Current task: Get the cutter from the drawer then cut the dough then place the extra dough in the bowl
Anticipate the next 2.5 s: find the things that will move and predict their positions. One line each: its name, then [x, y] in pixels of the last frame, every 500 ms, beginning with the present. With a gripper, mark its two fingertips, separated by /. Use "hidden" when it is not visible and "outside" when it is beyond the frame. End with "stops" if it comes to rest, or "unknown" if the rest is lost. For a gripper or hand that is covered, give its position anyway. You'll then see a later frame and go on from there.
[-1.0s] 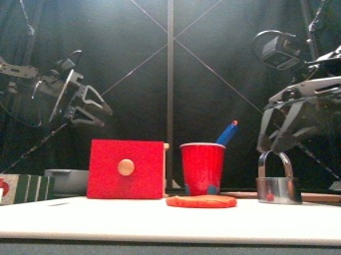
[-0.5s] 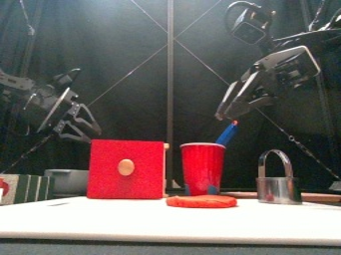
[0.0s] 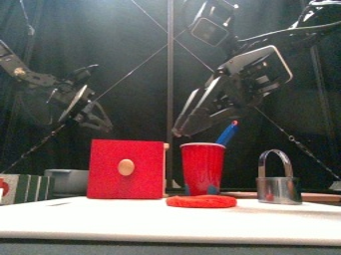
left gripper: [112, 128]/[108, 132] [124, 145]/[117, 146] [136, 154]/[127, 155] [140, 157]/[131, 157] stops
right gripper: [174, 133]/[178, 135] [119, 150]/[124, 154] [86, 171]/[90, 175] [81, 176]/[83, 180] [83, 175]/[85, 178] [83, 173]/[85, 176]

